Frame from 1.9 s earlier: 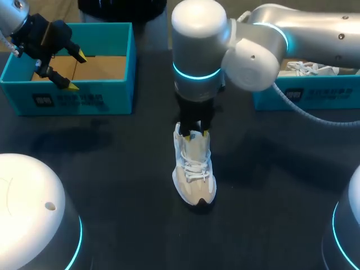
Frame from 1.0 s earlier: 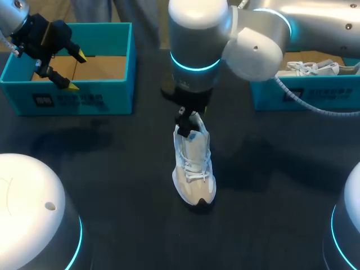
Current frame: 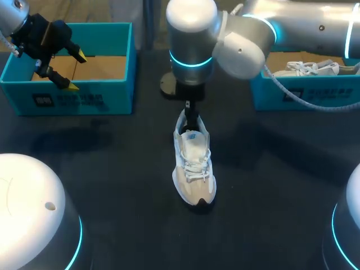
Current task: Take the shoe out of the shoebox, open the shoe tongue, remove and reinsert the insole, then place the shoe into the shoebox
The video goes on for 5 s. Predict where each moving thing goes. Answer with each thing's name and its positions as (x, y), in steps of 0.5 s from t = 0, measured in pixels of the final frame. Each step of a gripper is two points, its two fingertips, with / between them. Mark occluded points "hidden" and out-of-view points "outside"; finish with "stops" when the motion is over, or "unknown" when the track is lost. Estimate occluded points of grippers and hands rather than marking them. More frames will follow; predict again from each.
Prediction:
white and beige sneaker: (195, 159) (195, 159) (193, 156) (195, 141) (202, 118) (208, 107) (209, 106) (228, 95) (267, 71) (301, 54) (334, 36)
robot's right gripper: (193, 125)/(194, 101) (193, 126)/(193, 110) (191, 121)/(191, 118) (191, 106)/(192, 103) (197, 74)/(197, 71) (198, 64)/(198, 60) (199, 64)/(199, 60) (214, 52)/(214, 48) (256, 29)/(256, 25) (297, 13)/(296, 10) (318, 6)/(318, 3)

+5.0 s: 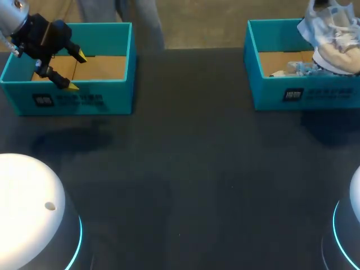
white and beige sneaker: (334, 36) (327, 35) (320, 35) (313, 34) (312, 28) (312, 22) (311, 12) (308, 10) (310, 10) (313, 17) (314, 25)
robot's right gripper: (318, 6)/(318, 3) (328, 4)/(328, 1) (337, 3)/outside (339, 8)/(342, 6) (341, 5)/(344, 3) (351, 5)/(355, 4) (359, 5)/outside (356, 6)/outside (356, 6)/outside outside outside

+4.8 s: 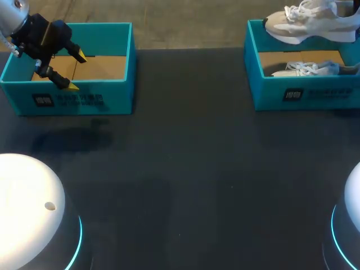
white and beige sneaker: (314, 22) (315, 30) (316, 37) (317, 44) (318, 47) (318, 48) (318, 48) (319, 45) (319, 42) (319, 39) (318, 36)

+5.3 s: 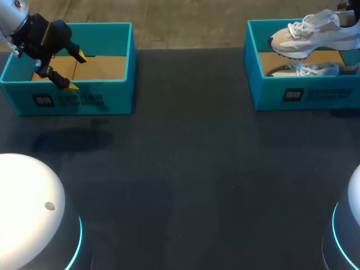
white and beige sneaker: (318, 35) (317, 35) (315, 36) (313, 38) (312, 40) (309, 43) (307, 47) (305, 51) stops
robot's right gripper: outside outside outside (356, 32)/outside (356, 34)/(359, 34) (353, 36)/(356, 36) (350, 41)/(353, 41) (348, 47)/(351, 46) (347, 51)/(351, 51) (342, 51)/(355, 49) (337, 44)/(350, 42)

